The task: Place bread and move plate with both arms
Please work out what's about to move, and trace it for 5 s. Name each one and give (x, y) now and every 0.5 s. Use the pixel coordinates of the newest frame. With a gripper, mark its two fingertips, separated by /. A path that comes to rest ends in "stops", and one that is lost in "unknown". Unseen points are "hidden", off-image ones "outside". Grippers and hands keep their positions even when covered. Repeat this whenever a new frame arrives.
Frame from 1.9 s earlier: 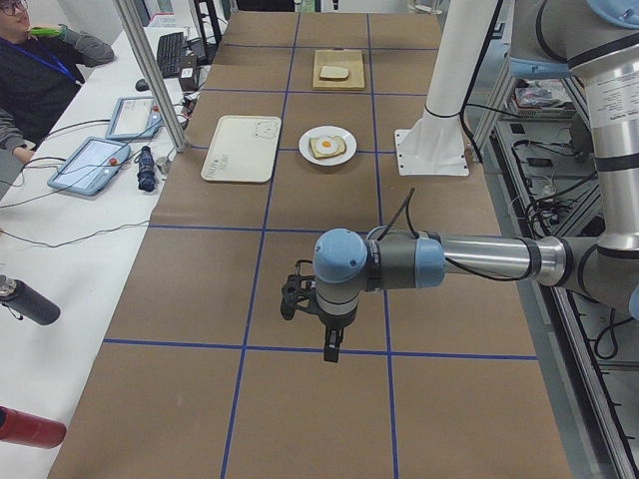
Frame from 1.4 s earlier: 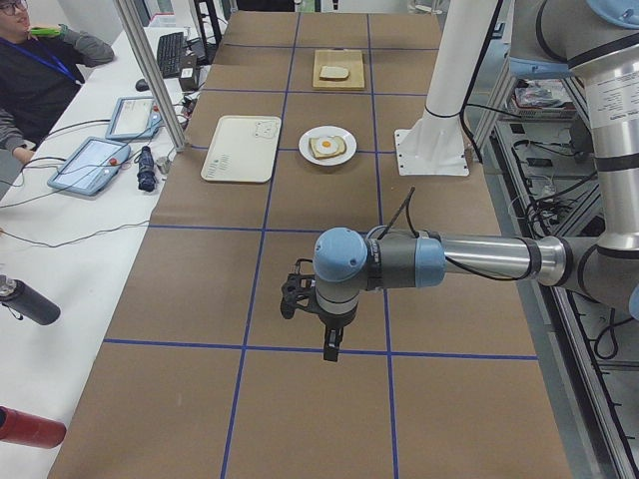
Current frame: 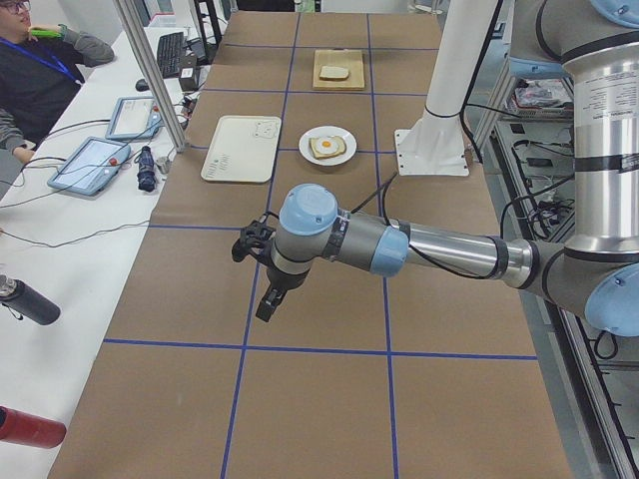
plain bread slice: (334, 73) (334, 73) (334, 73) (334, 73) (334, 73) (334, 73) (335, 72) (335, 71) (333, 68) (329, 63) (324, 58)
robot's right gripper: (319, 10)/(318, 2) (319, 30)/(321, 25) (325, 52)/(328, 48) (332, 65)/(334, 61) (336, 70)/(338, 66) (337, 71)/(338, 68) (339, 72)/(339, 71) (339, 69)/(339, 69) (339, 62)/(339, 62) (338, 50)/(338, 50) (327, 48)/(327, 48)

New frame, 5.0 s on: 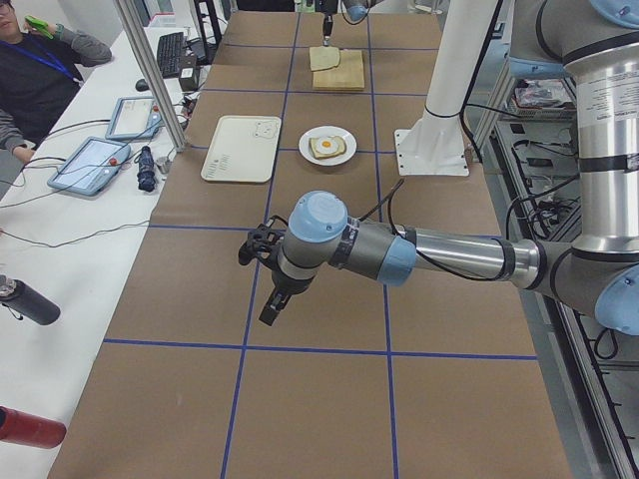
plain bread slice: (324, 58) (327, 85) (329, 111) (330, 129) (330, 136) (331, 141) stops
robot's left gripper: (269, 319)/(289, 288) (274, 324)/(294, 292) (282, 323)/(300, 291) (289, 328)/(306, 294) (289, 325)/(305, 291) (289, 325)/(305, 290) (288, 321)/(304, 287) (275, 303)/(296, 273) (274, 276)/(293, 245) (279, 234)/(291, 202) (290, 200)/(296, 170)
robot's right gripper: (327, 48)/(327, 48) (318, 67)/(318, 67) (330, 103)/(330, 103) (331, 120)/(331, 120) (331, 125)/(331, 125) (333, 130)/(332, 130) (316, 111)/(311, 110) (286, 70)/(286, 67) (294, 37)/(292, 29) (313, 14)/(310, 5) (323, 6)/outside

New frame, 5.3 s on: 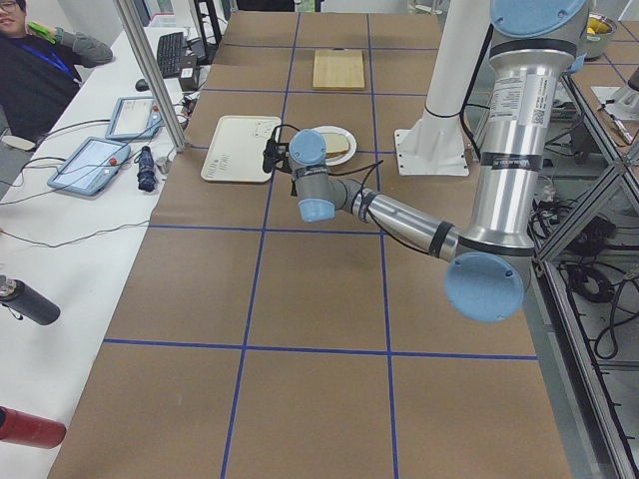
plain bread slice: (332, 143) (332, 143) (332, 143) (332, 143) (332, 143) (332, 143) (331, 140) (331, 137) (330, 132) (326, 127) (321, 121)
white round plate: (327, 146) (327, 146) (327, 146) (327, 146) (327, 146) (327, 146) (327, 143) (327, 140) (326, 135) (322, 130) (318, 124)
toast with fried egg: (327, 147) (327, 147) (327, 147) (327, 147) (327, 147) (327, 147) (327, 144) (327, 141) (326, 137) (322, 131) (318, 126)
robot's left gripper: (295, 188)/(300, 161) (311, 178)/(313, 152) (330, 171)/(332, 149) (337, 169)/(339, 153) (338, 168)/(338, 152) (338, 167)/(337, 155) (338, 162)/(338, 153) (338, 156)/(338, 155) (338, 152)/(338, 151) (338, 147)/(337, 146) (332, 137)/(331, 136)

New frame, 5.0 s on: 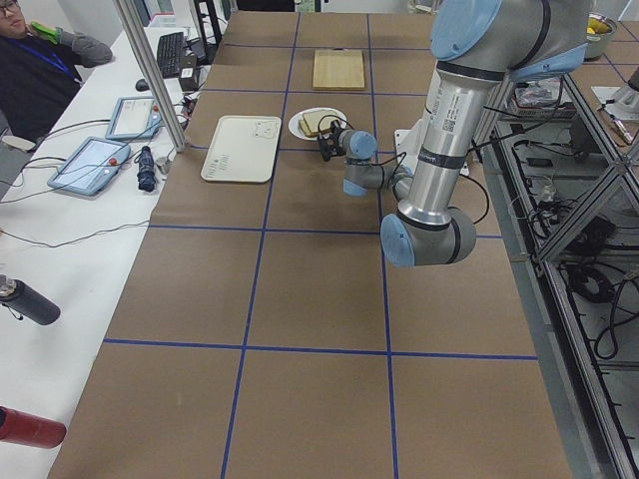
plain bread slice: (321, 121) (295, 119) (263, 124) (241, 132) (237, 137) stops
white round plate: (318, 124) (292, 122) (260, 129) (239, 137) (234, 141) stops
toast with fried egg: (318, 126) (292, 124) (260, 130) (238, 138) (234, 142) stops
robot's left gripper: (332, 137)/(331, 136) (309, 131)/(308, 130) (278, 137)/(278, 136) (258, 145)/(258, 144) (256, 146)/(256, 145) (262, 146)/(256, 134) (276, 143)/(268, 121) (293, 144)/(292, 122) (277, 165)/(289, 151) (244, 216)/(265, 201) (247, 292)/(265, 268)

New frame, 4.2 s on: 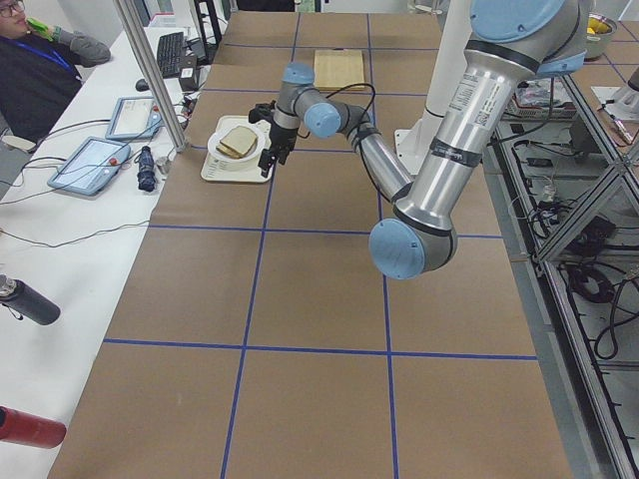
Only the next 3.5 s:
robot's left gripper: (266, 176)/(282, 164) (240, 245)/(261, 227) (252, 309)/(268, 282) (280, 339)/(292, 307) (299, 344)/(308, 310) stops

